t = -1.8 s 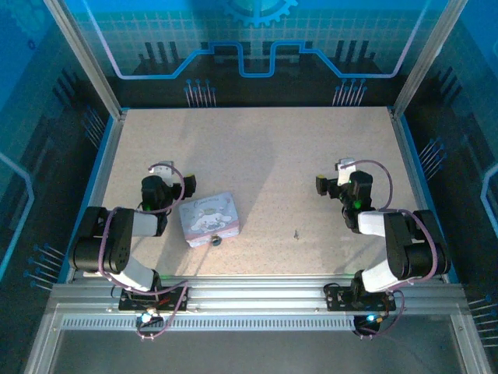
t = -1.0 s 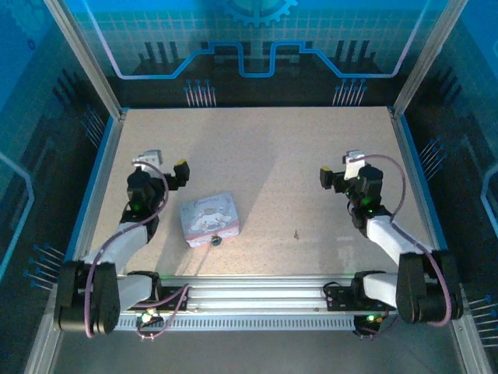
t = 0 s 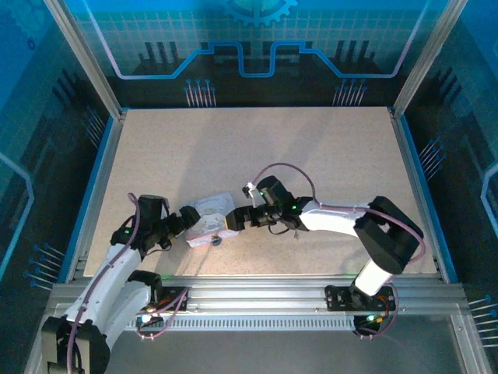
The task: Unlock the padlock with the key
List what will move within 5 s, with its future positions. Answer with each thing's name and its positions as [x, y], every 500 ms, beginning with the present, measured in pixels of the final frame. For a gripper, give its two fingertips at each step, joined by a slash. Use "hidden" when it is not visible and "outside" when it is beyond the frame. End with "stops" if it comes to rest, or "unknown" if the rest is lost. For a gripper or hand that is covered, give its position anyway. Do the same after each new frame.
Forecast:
pastel cartoon tin box: [209, 220] [224, 210] [246, 193] [254, 184] stops
small blue padlock: [216, 241] [230, 230] [251, 211] [258, 203] stops
small metal key: [296, 235] [296, 235] [296, 235] [296, 235] [296, 235] hidden hidden hidden hidden hidden [292, 211]
robot's left gripper: [177, 233]/[196, 217] [200, 229]/[218, 216] [225, 201]/[242, 191] [227, 190]/[247, 179] [217, 189]/[237, 179] [220, 190]/[239, 179] [220, 191]/[239, 180] [219, 192]/[238, 181] [217, 188]/[236, 178] [219, 185]/[238, 175] [240, 189]/[255, 178]
robot's right gripper: [227, 222]/[246, 218] [230, 206]/[247, 205] [254, 181]/[270, 183] [268, 176]/[289, 177] [295, 208]/[316, 207] [292, 240]/[307, 239] [293, 236]/[303, 234] [295, 236]/[301, 235] [297, 233]/[298, 233] [300, 232]/[300, 232] [295, 207]/[295, 207]

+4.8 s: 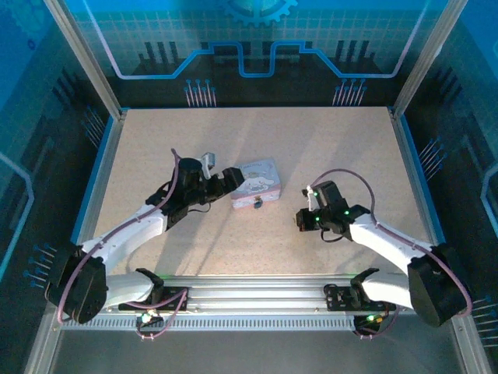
small metal key: [295, 220] [287, 200] [282, 194] [281, 191] [281, 190] [276, 177] [279, 180] [280, 179] [281, 180] stops
robot's left gripper: [228, 186]/[244, 177] [258, 189]/[267, 174] [275, 192]/[280, 179] [280, 191]/[282, 186] [280, 187]/[280, 187] [275, 174]/[275, 174] [279, 174]/[279, 174] [281, 172]/[281, 172] stops
robot's right gripper: [298, 219]/[298, 219] [292, 198]/[292, 198] [287, 193]/[287, 193] [284, 192]/[284, 192] [284, 189]/[289, 190] [297, 187]/[302, 188] [287, 187]/[291, 186] [287, 189]/[290, 187] [281, 187]/[283, 185] [279, 183]/[280, 183] [281, 183]/[281, 183]

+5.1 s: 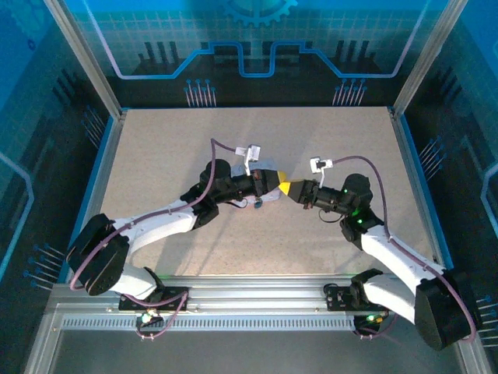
pastel cartoon tin box: [254, 184] [254, 184] [254, 184] [254, 184] [264, 184] [269, 188] [272, 190] [271, 190] [271, 189] stops
small blue padlock: [258, 203] [258, 203] [258, 203] [258, 203] [263, 203] [264, 207] [265, 210] [265, 210] [265, 210] hidden hidden
small metal key: [279, 184] [294, 198] [300, 204] [303, 208] [305, 210] [303, 206] [297, 195] [289, 182] stops
robot's left gripper: [284, 175]/[284, 175] [264, 167]/[275, 166] [255, 168]/[273, 166] [263, 165]/[280, 166] [277, 169]/[293, 173] [281, 175]/[297, 183] [249, 198]/[264, 205] [255, 207]/[268, 212] [259, 212]/[270, 217] [261, 209]/[273, 213] [262, 206]/[272, 208]
robot's right gripper: [282, 184]/[282, 184] [296, 198]/[296, 198] [305, 211]/[305, 211] [306, 212]/[306, 212] [308, 215]/[308, 215] [310, 210]/[310, 210] [301, 200]/[301, 200] [289, 183]/[290, 184] stops

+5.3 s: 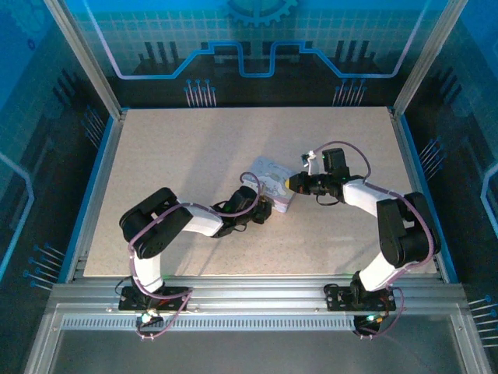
small metal key: [285, 181] [286, 193] [288, 206] [286, 205] [284, 204] [282, 203] [282, 201] [281, 199] stops
robot's left gripper: [263, 205]/[269, 207] [264, 207]/[269, 208] [270, 206]/[274, 207] [274, 204]/[278, 203] [275, 204]/[279, 203] [275, 203]/[280, 202] [277, 202]/[281, 201] [276, 200]/[281, 199] [276, 198]/[280, 196] stops
robot's right gripper: [286, 185]/[287, 185] [287, 182]/[288, 182] [290, 208]/[290, 208] [288, 216]/[288, 216] [286, 212]/[286, 212] [285, 210]/[285, 210] [285, 207]/[285, 207] [284, 204]/[284, 204] [281, 200]/[281, 200] stops

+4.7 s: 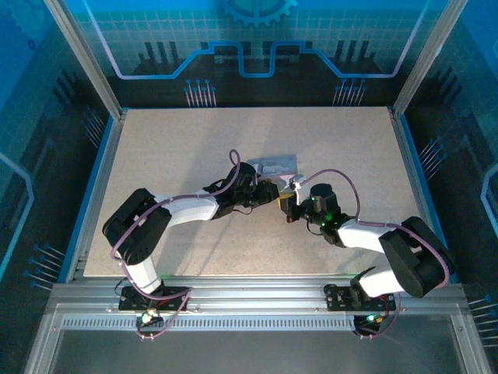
robot's left gripper: [274, 196]/[279, 194] [267, 195]/[279, 190] [257, 197]/[267, 189] [260, 200]/[268, 192] [263, 201]/[268, 194] [266, 202]/[269, 197] [267, 199]/[268, 198] stops
robot's right gripper: [280, 198]/[280, 198] [279, 199]/[279, 199] [277, 204]/[277, 204] [273, 203]/[273, 204] [271, 203]/[271, 203] [270, 204]/[270, 204] [269, 202]/[271, 204] [280, 196]/[290, 196] [272, 207]/[284, 188] [273, 208]/[278, 194] [271, 206]/[275, 196]

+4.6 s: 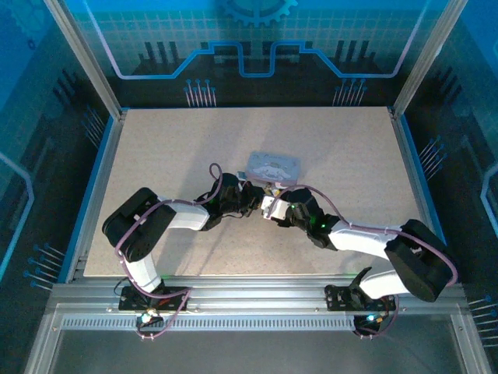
small blue padlock: [266, 195] [266, 194] [266, 194] [265, 193] hidden [265, 193] [269, 195] [274, 200] [278, 204] stops
small metal key: hidden hidden hidden hidden hidden hidden [272, 201] [276, 206] [280, 211] stops
robot's left gripper: [268, 196]/[268, 195] [268, 196]/[268, 195] [268, 196]/[268, 195] [267, 194]/[267, 194] [267, 192]/[267, 192] [267, 194]/[267, 194] [263, 197]/[268, 190] [238, 185]/[248, 175] [241, 172]/[257, 165] [244, 181]/[257, 175] [248, 190]/[261, 183]
robot's right gripper: [273, 207]/[277, 194] [272, 205]/[275, 196] [271, 202]/[273, 197] [271, 198]/[272, 196] [270, 197]/[271, 195] [270, 199]/[271, 198] [273, 205]/[274, 205] [283, 210]/[284, 211] [288, 208]/[294, 209] [288, 194]/[296, 195] [293, 181]/[300, 182]

